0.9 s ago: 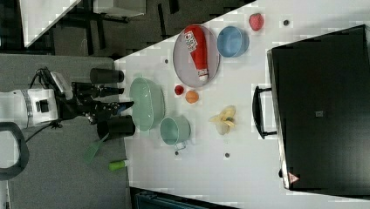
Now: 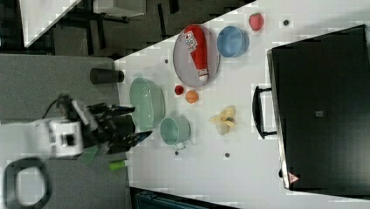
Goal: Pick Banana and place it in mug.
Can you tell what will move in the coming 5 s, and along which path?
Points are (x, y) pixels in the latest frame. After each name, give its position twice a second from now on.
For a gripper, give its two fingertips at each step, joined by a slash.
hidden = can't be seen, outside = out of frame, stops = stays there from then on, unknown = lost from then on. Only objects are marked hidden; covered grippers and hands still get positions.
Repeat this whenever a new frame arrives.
peeled toy banana: (224, 120) (224, 120) (225, 119) (225, 119) (226, 118) (203, 114) (158, 106) (148, 112) (149, 122) (150, 133) (162, 133)
robot gripper: (152, 132)/(135, 109) (190, 122)/(172, 110) (211, 119)/(195, 112) (219, 121)/(206, 116) (227, 123)/(217, 120) (209, 119)/(199, 119) (167, 111)/(156, 113) (157, 117)/(146, 118) (157, 128)/(146, 127) (157, 138)/(146, 135) (159, 137)/(146, 131)

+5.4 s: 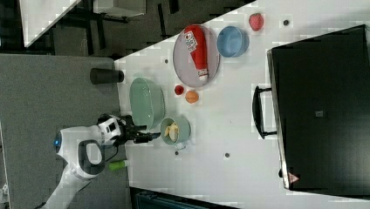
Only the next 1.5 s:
robot gripper: (161, 135)/(147, 127) (144, 136)/(130, 120) (128, 137)/(114, 114) (119, 137)/(105, 110)

